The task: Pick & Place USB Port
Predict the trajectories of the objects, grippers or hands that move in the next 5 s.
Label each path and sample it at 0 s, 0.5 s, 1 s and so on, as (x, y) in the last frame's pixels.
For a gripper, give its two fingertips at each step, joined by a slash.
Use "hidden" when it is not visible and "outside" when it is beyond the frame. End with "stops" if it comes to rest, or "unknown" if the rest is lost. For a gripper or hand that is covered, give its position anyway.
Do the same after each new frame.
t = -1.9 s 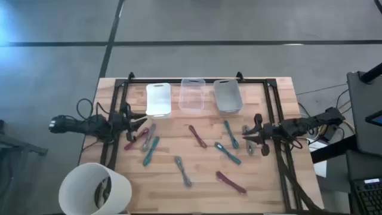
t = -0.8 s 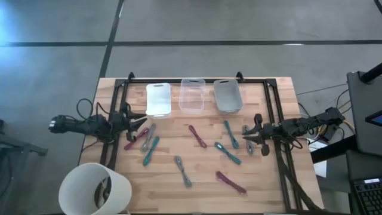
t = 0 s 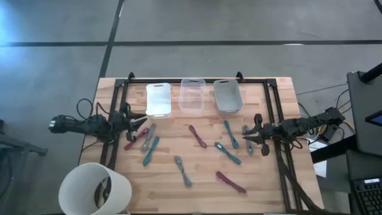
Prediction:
robot's left gripper: (147, 115)/(148, 119) (147, 115)/(148, 119) (147, 115)/(148, 119) (147, 115)/(148, 119) (147, 115)/(148, 119) (147, 115)/(148, 119) (147, 115)/(148, 119) (148, 115)/(149, 119) (148, 110)/(150, 116) (156, 116)/(159, 123) (158, 124)/(161, 130)
robot's right gripper: (242, 137)/(242, 135) (242, 137)/(242, 135) (242, 137)/(242, 135) (242, 137)/(242, 135) (242, 137)/(242, 135) (242, 137)/(242, 135) (243, 137)/(242, 135) (243, 128)/(243, 126) (244, 124)/(245, 118) (232, 119)/(234, 112) (225, 115)/(228, 109)

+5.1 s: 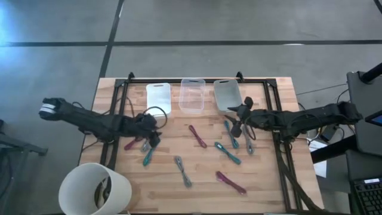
purple coiled USB cable: (136, 139) (136, 139) (136, 139) (136, 139) (136, 139) (139, 135) (149, 119) (160, 100) stops
robot's left gripper: (158, 128)/(162, 133) (154, 136)/(158, 140) (153, 138)/(157, 143) (142, 134)/(147, 138) (135, 133)/(140, 137) (139, 135)/(139, 135) (152, 115)/(153, 116) (164, 95)/(165, 96) (161, 98)/(163, 98) (160, 100)/(162, 101) (161, 96)/(164, 96)

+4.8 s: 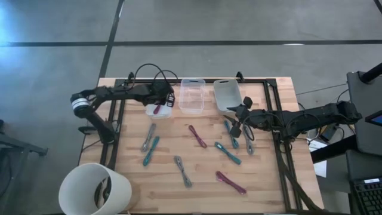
robot's left gripper: (161, 98)/(163, 98) (162, 94)/(164, 95) (170, 108)/(171, 110) (174, 119)/(175, 121) (174, 119)/(175, 122) (174, 119)/(175, 122) (173, 120)/(175, 122) (174, 120)/(175, 122) (189, 128)/(189, 132) (197, 131)/(197, 140) (198, 131)/(198, 138)
robot's right gripper: (224, 115)/(227, 109) (224, 115)/(227, 109) (224, 115)/(227, 109) (218, 125)/(220, 119) (201, 135)/(203, 130) (197, 140)/(199, 135) (197, 141)/(197, 141) (204, 137)/(204, 137) stops

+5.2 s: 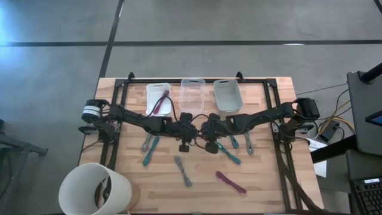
purple coiled USB cable: (201, 136) (201, 136) (200, 134) (188, 118) (171, 103) (159, 103) (154, 104) (153, 105) (153, 105) hidden hidden
robot's left gripper: (198, 132)/(197, 136) (197, 134)/(197, 135) (196, 134)/(196, 135) (186, 118)/(186, 119) (172, 100)/(173, 101) (155, 100)/(156, 100) (155, 104)/(156, 104) (154, 104)/(157, 105) (158, 99)/(162, 101) (162, 94)/(165, 96) (164, 98)/(167, 101)
robot's right gripper: (202, 136)/(202, 136) (201, 136)/(201, 135) (202, 137)/(202, 133) (212, 132)/(212, 127) (220, 127)/(220, 124) (221, 129)/(221, 126) (219, 128)/(220, 126) (219, 128)/(219, 126) (220, 139)/(220, 136) (230, 170)/(231, 167) (231, 183)/(231, 179)

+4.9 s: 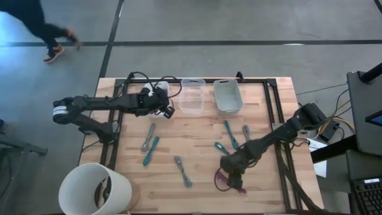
purple coiled USB cable: (231, 182) (230, 183) (230, 182) (229, 180) (221, 151) (211, 142) (202, 132) (195, 125) stops
robot's left gripper: (164, 98)/(167, 100) (164, 99)/(167, 102) (164, 99)/(167, 101) (165, 98)/(168, 100) (178, 101)/(180, 105) (189, 115)/(190, 120) (192, 120)/(193, 125) (194, 120)/(195, 129) (197, 119)/(198, 127) (197, 122)/(197, 123) (196, 123)/(196, 124)
robot's right gripper: (232, 182)/(232, 178) (226, 182)/(227, 179) (225, 182)/(225, 178) (222, 179)/(222, 179) (217, 150)/(217, 150) (214, 129)/(214, 129) (198, 124)/(198, 124) (192, 123)/(192, 123) (192, 123)/(192, 123) (192, 122)/(192, 120) (195, 125)/(195, 119)

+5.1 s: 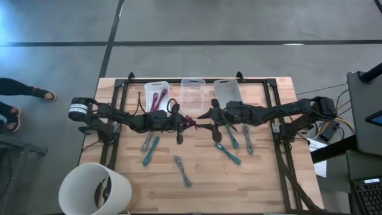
purple coiled USB cable: (192, 122) (174, 102) (168, 100) (162, 99) stops
robot's left gripper: (196, 122)/(196, 123) (177, 102)/(178, 103) (162, 92)/(162, 92) (165, 102)/(166, 103) (165, 105)/(166, 106) (162, 102)/(164, 104) (164, 99)/(166, 100) (169, 111)/(170, 113) (157, 129)/(159, 131) (149, 134)/(151, 135) (148, 135)/(150, 136)
robot's right gripper: (198, 125)/(198, 119) (204, 131)/(204, 125) (202, 135)/(202, 129) stops

